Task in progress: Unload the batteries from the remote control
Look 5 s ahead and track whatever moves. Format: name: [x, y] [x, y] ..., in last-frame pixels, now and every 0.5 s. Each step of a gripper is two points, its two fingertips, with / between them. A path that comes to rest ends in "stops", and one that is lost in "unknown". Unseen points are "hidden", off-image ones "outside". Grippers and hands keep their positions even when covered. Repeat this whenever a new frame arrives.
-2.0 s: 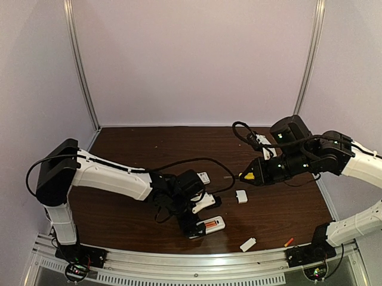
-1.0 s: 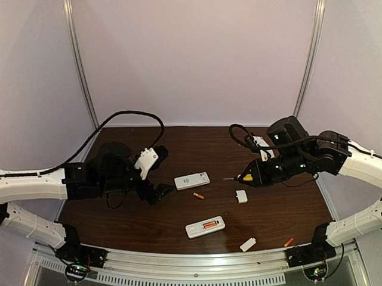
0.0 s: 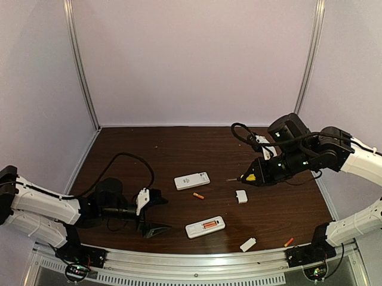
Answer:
white remote control with open battery compartment: [205, 227] [205, 227] [205, 227] [205, 227] [205, 226] [204, 225] [197, 216] [190, 208] [186, 204] [184, 201] [185, 197]
yellow-handled screwdriver: [244, 178] [244, 178] [244, 176] [248, 177] [252, 180] [257, 182] [252, 181] [247, 179] [243, 175] [239, 170] [232, 177]
orange battery: [210, 223] [210, 223] [210, 223] [210, 223] [209, 222] [209, 222] [201, 213] [194, 204] [190, 200] [188, 197] [189, 194]
orange battery: [211, 226] [211, 226] [211, 226] [210, 225] [210, 225] [210, 224] [202, 216] [195, 207] [191, 203] [189, 200] [190, 196]
robot's left gripper: [168, 202]/[171, 227] [176, 208]/[176, 233] [183, 211]/[182, 236] [193, 217]/[196, 240] [198, 218]/[203, 236] [197, 220]/[201, 232] [187, 216]/[191, 228] [180, 203]/[187, 215] [175, 201]/[180, 214] [174, 195]/[179, 209] [175, 190]/[180, 205]
robot's right gripper: [243, 180]/[247, 180] [244, 179]/[247, 179] [243, 177]/[247, 177] [248, 178]/[251, 179] [256, 181]/[259, 182] [256, 184]/[260, 184] [256, 183]/[259, 184] [246, 181]/[250, 181] [241, 176]/[245, 176] [239, 172]/[242, 172] [234, 179]/[237, 180]

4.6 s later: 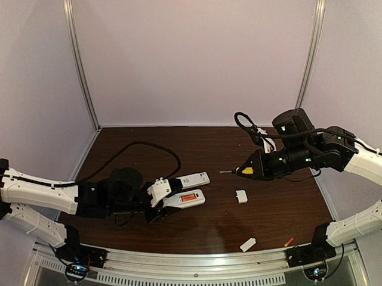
white remote control with open battery compartment: [184, 200] [185, 197] [187, 194] [190, 193] [192, 192] [191, 193] [190, 194] [191, 197] [191, 199] [190, 198] [189, 193]
yellow-handled screwdriver: [239, 171] [229, 180] [221, 186] [220, 186] [219, 185] [218, 186] [217, 187] [218, 192] [219, 195] [216, 195] [215, 192]
orange battery: [188, 196] [190, 193] [192, 190] [195, 190] [197, 189] [196, 189] [195, 190] [197, 194] [197, 197] [196, 196] [193, 195]
orange battery: [189, 198] [191, 196] [193, 193] [196, 193] [198, 192] [197, 192] [196, 193] [197, 197] [197, 199] [194, 198] [191, 196]
robot's left gripper: [174, 194]/[179, 208] [175, 190]/[180, 205] [178, 186]/[182, 202] [181, 185]/[185, 200] [182, 184]/[186, 200] [183, 185]/[186, 200] [182, 186]/[185, 202] [182, 190]/[184, 206] [185, 191]/[187, 207] [190, 185]/[192, 202] [191, 180]/[193, 198]
robot's right gripper: [238, 173]/[241, 173] [230, 184]/[233, 184] [220, 189]/[223, 190] [218, 188]/[222, 188] [218, 187]/[222, 187] [217, 188]/[221, 188] [215, 190]/[219, 190] [215, 195]/[218, 195] [218, 198]/[222, 197] [214, 199]/[217, 199] [212, 196]/[215, 196]

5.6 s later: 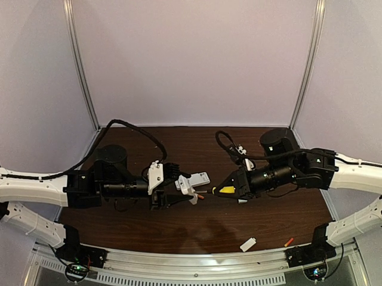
white remote control with open battery compartment: [187, 189] [181, 212] [197, 215] [188, 225] [170, 229] [163, 233] [164, 236] [165, 235] [174, 232] [184, 229] [192, 226]
yellow-handled screwdriver: [217, 191] [236, 182] [252, 179] [254, 178] [251, 178] [248, 177] [247, 177] [249, 181] [255, 181] [258, 182] [259, 184]
orange battery: [192, 192] [184, 214] [200, 217] [191, 227] [175, 228] [167, 229] [167, 230] [167, 230] [178, 228] [188, 225] [196, 223]
orange battery: [191, 194] [183, 215] [199, 218] [190, 228] [175, 230] [168, 231] [168, 232] [169, 232] [179, 231] [189, 228] [196, 225]
robot's left gripper: [189, 177]/[192, 195] [185, 201]/[187, 216] [202, 203]/[203, 218] [192, 215]/[194, 229] [167, 219]/[169, 234] [158, 220]/[163, 239] [153, 220]/[162, 237] [157, 228]/[168, 244] [166, 229]/[171, 241] [189, 219]/[193, 230] [188, 213]/[194, 236]
robot's right gripper: [214, 193]/[217, 194] [234, 184]/[236, 185] [252, 180]/[255, 181] [254, 180]/[257, 181] [251, 179]/[255, 180] [246, 179]/[249, 180] [246, 178]/[249, 178] [248, 183]/[251, 184] [254, 183]/[257, 184] [256, 184]/[259, 185] [258, 186]/[261, 187]

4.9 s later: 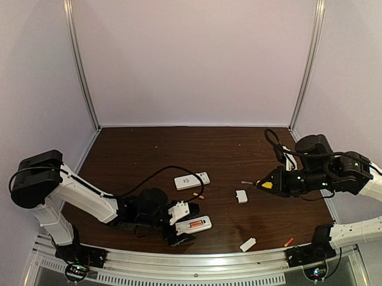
white remote control with open battery compartment: [192, 226] [192, 226] [192, 226] [192, 226] [192, 226] [191, 222] [188, 211] [185, 200] [185, 197] [190, 201] [197, 204]
yellow-handled screwdriver: [260, 184] [256, 183] [252, 182] [250, 182] [249, 182] [248, 181] [247, 178] [247, 175] [243, 176] [240, 180] [236, 186]
orange battery: [196, 223] [196, 223] [196, 223] [196, 223] [196, 223] [195, 219] [192, 208] [189, 197] [189, 193] [194, 197] [201, 201]
orange battery: [196, 225] [196, 225] [196, 225] [196, 225] [197, 225] [196, 222] [193, 211] [190, 199] [190, 196] [195, 200] [202, 204]
robot's left gripper: [189, 214]/[194, 238] [180, 202]/[187, 227] [184, 214]/[187, 238] [186, 216]/[189, 235] [188, 221]/[190, 233] [186, 219]/[188, 232] [184, 203]/[187, 217] [178, 193]/[182, 207] [177, 192]/[181, 205] [183, 196]/[187, 210] [190, 197]/[194, 211]
robot's right gripper: [258, 186]/[261, 187] [255, 184]/[259, 185] [250, 183]/[254, 184] [248, 184]/[252, 185] [248, 184]/[251, 185] [247, 184]/[250, 185] [245, 182]/[248, 183] [245, 180]/[248, 180] [242, 177]/[245, 178] [240, 181]/[242, 181] [235, 190]/[238, 190]

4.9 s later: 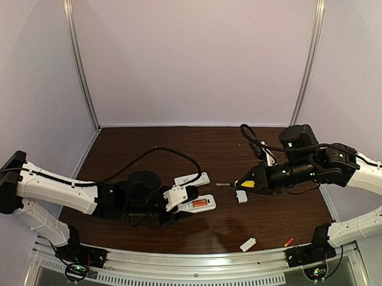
white remote control with open battery compartment: [196, 205] [199, 203] [202, 202] [202, 203] [202, 205] [202, 207] [203, 213] [202, 221] [201, 228] stops
yellow-handled screwdriver: [238, 184] [233, 189] [229, 194] [229, 195] [229, 196] [228, 199] [227, 206] [226, 214] [225, 221] stops
orange battery: [199, 201] [203, 200] [207, 199] [207, 200] [207, 202] [208, 204] [208, 210] [208, 219] [207, 225] [205, 226] [204, 227]
orange battery: [200, 204] [204, 203] [207, 201] [207, 203] [207, 205] [208, 207] [209, 213] [208, 221] [207, 228] stops
robot's left gripper: [188, 199]/[192, 213] [192, 195]/[196, 209] [195, 196]/[199, 210] [195, 197]/[199, 212] [195, 198]/[199, 213] [196, 201]/[199, 215] [199, 210]/[202, 224] [199, 217]/[202, 231] [197, 223]/[199, 236] [196, 224]/[199, 237] [194, 226]/[196, 239]
robot's right gripper: [237, 187]/[239, 187] [231, 198]/[235, 199] [228, 196]/[232, 196] [229, 197]/[232, 197] [228, 199]/[232, 199] [227, 201]/[231, 201] [229, 211]/[233, 211] [228, 218]/[231, 217] [224, 224]/[227, 224] [222, 225]/[225, 225] [220, 227]/[223, 227]

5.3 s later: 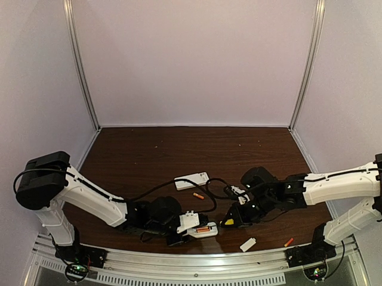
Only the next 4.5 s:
white remote control with open battery compartment: [199, 231] [197, 231] [197, 231] [197, 231] [202, 229] [208, 228] [212, 226] [211, 220] [203, 212] [186, 192]
yellow-handled screwdriver: [223, 223] [224, 223] [224, 222] [225, 221] [228, 219] [230, 218] [233, 215] [235, 209] [237, 203] [239, 194]
orange battery: [203, 228] [202, 228] [201, 228] [202, 227] [204, 239] [205, 253] [206, 264] stops
orange battery: [204, 231] [202, 231] [202, 230] [203, 230] [208, 229] [213, 227] [217, 225] [214, 221] [207, 212] [191, 191]
robot's left gripper: [194, 226]/[196, 239] [193, 226]/[195, 239] [192, 226]/[194, 239] [193, 226]/[195, 239] [207, 223]/[209, 237] [208, 222]/[209, 236] [207, 220]/[208, 233] [204, 215]/[206, 229] [195, 206]/[197, 221] [178, 184]/[181, 200]
robot's right gripper: [221, 228]/[223, 228] [220, 227]/[223, 228] [220, 226]/[222, 227] [223, 226]/[225, 227] [222, 221]/[223, 222] [226, 222]/[227, 223] [229, 219]/[230, 219] [232, 213]/[234, 213] [237, 205]/[239, 205] [239, 196]/[241, 196]

